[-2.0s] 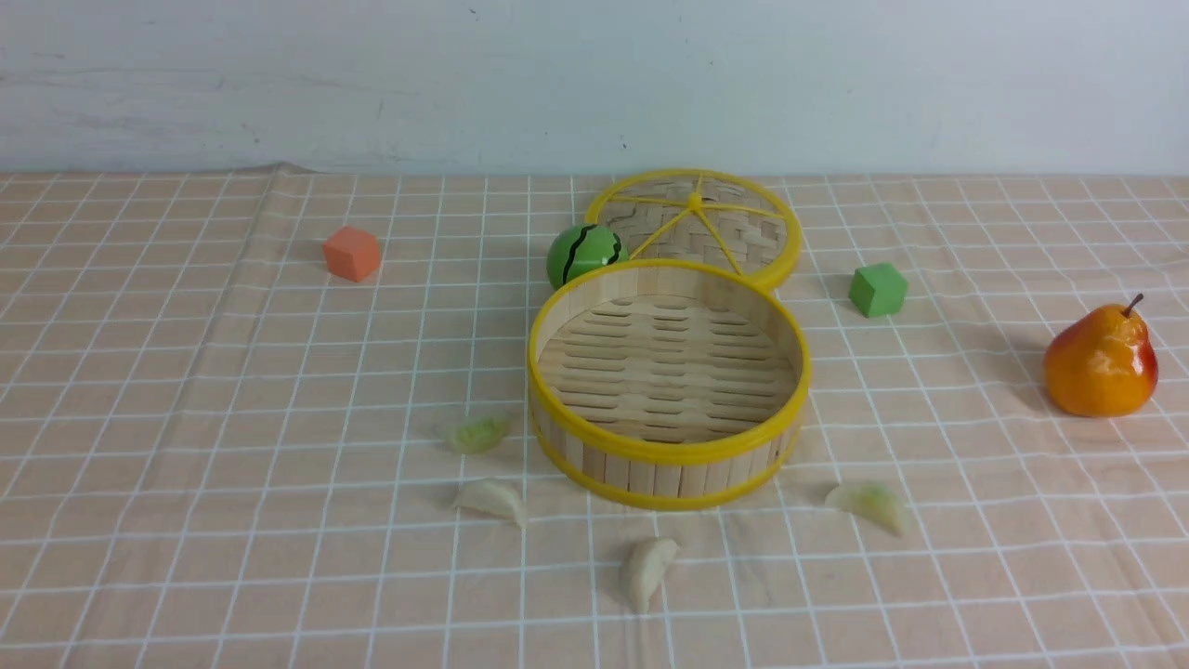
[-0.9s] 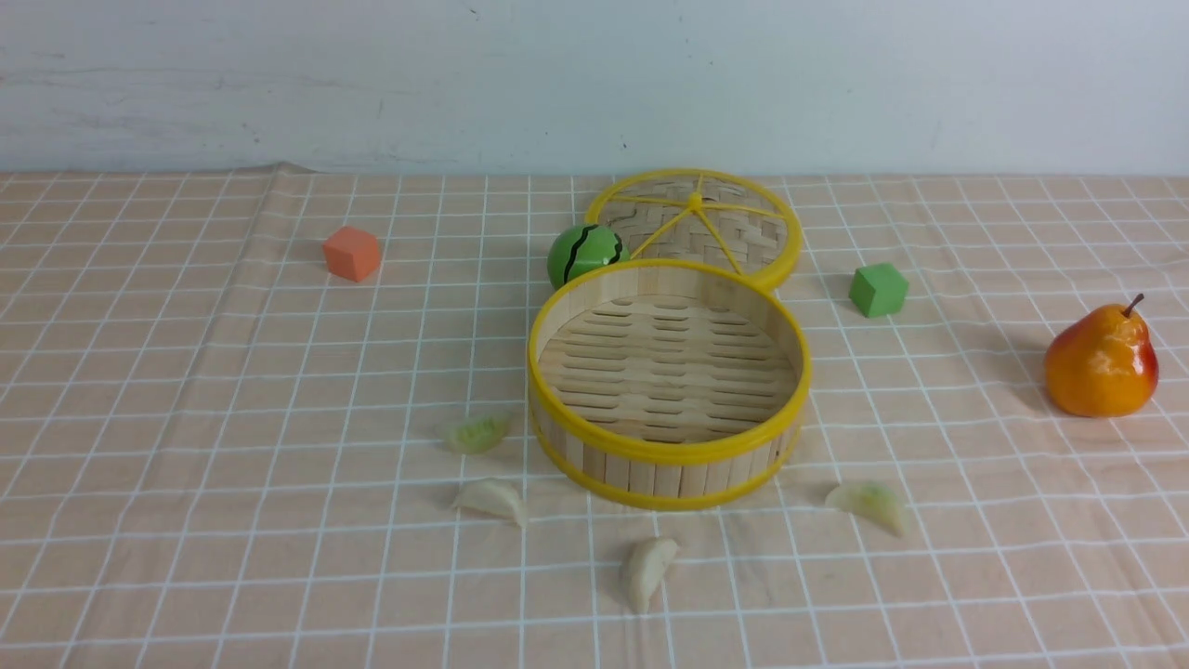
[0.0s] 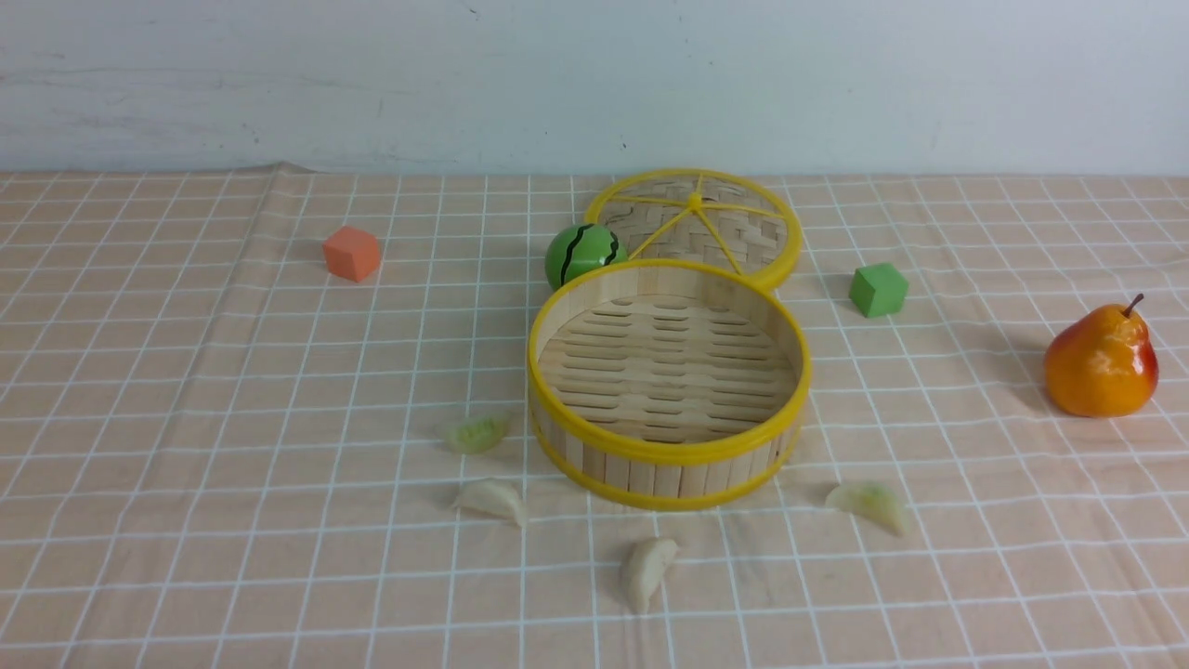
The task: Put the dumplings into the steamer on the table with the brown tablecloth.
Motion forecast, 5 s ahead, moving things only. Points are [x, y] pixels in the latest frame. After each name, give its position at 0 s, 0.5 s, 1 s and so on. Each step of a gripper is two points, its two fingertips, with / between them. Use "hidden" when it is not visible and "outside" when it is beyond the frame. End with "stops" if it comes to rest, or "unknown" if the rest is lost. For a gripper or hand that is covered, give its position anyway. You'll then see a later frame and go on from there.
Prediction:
small green dumpling: [478, 435] [478, 435] [478, 435] [478, 435] [478, 435] [478, 435] [468, 412] [612, 326] [724, 349] [708, 364] [708, 364]
robot's left gripper: outside outside/[102, 667] [66, 502]/[67, 502] [165, 471]/[165, 471] [358, 379]/[387, 395] [456, 391]/[494, 436] [472, 428]/[490, 444] [697, 272]/[726, 279] [714, 346]/[745, 351] [621, 260]/[707, 281] [467, 353]/[538, 413]
robot's right gripper: outside outside outside [1081, 564]/[1081, 564] outside [994, 664]/[995, 661] [988, 650]/[990, 648] [1071, 649]/[1072, 645] outside outside outside

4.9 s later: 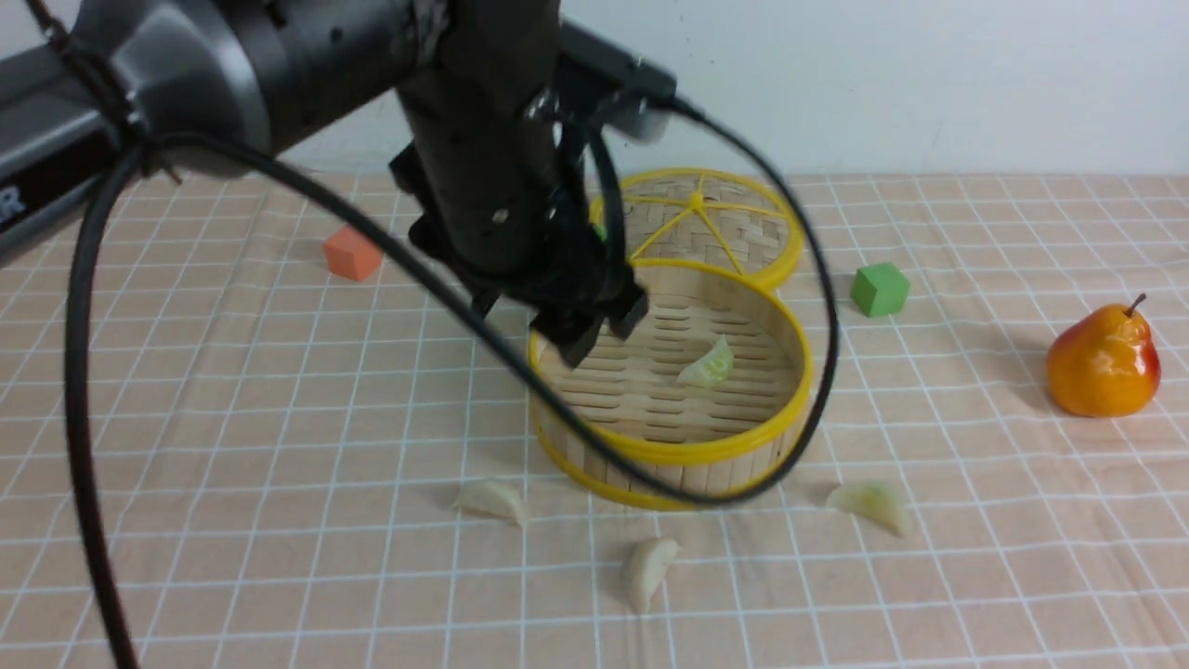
white dumpling: [490, 500] [490, 500] [483, 507] [479, 486] [581, 330] [614, 352] [623, 352] [624, 351] hidden [624, 351] [624, 351]
robot's left gripper: [500, 290]/[579, 342] [424, 444]/[476, 498] [488, 480]/[520, 535] [457, 498]/[481, 520] [588, 317]/[621, 319] [608, 344]/[649, 349] [555, 261]/[636, 272] outside [221, 131]/[221, 131] outside outside
robot's right gripper: outside outside outside outside outside outside outside [1028, 628]/[1039, 618] [719, 564]/[745, 545] [590, 584]/[688, 566] [631, 570]/[665, 568]

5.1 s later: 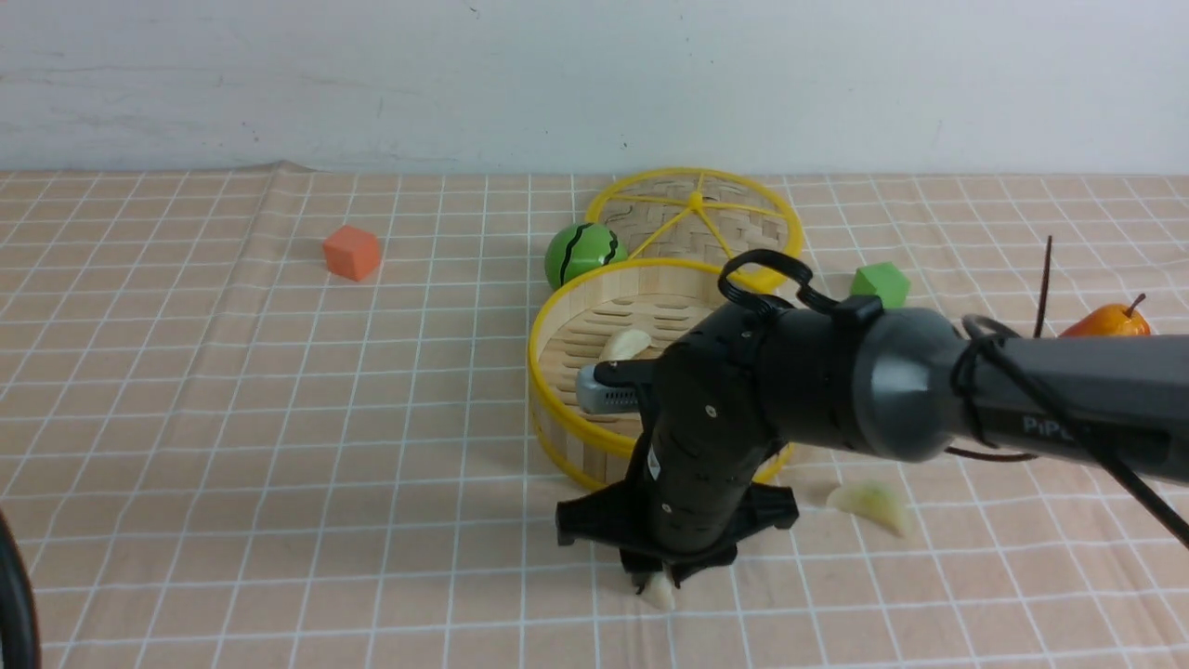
white dumpling: [656, 580] [660, 400] [649, 421] [641, 423] stops
pale green dumpling: [871, 505] [871, 505] [871, 505] [871, 505] [871, 510] [871, 515] hidden [719, 395] [714, 410] [709, 408] [705, 405]
robot's left gripper: outside outside outside outside outside outside outside outside outside outside [52, 664]/[57, 666]
robot's right gripper: [633, 572]/[667, 570] [630, 398]/[663, 387] [627, 434]/[659, 424] [693, 320]/[768, 274] [883, 460]/[937, 422] [854, 525]/[879, 496] [819, 393]/[837, 380] [706, 417]/[724, 404] [699, 384]/[748, 355] [795, 175]/[821, 164] [972, 201]/[972, 201]

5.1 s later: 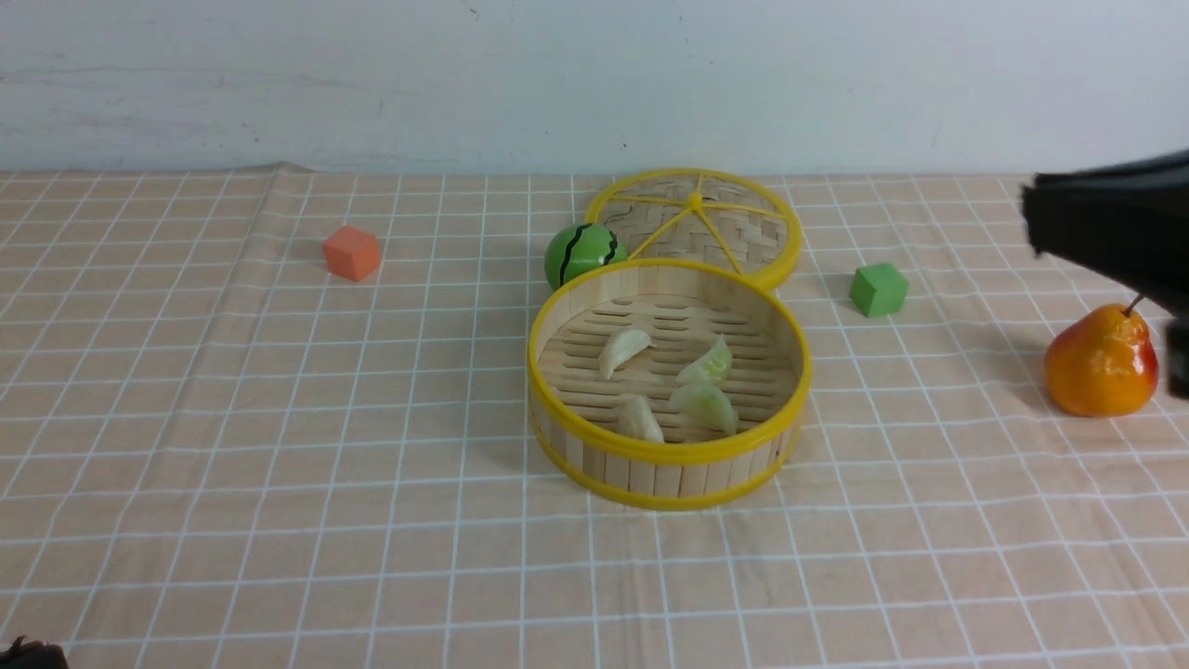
robot's right gripper: [1033, 212]/[1033, 212] outside outside outside outside outside outside stops

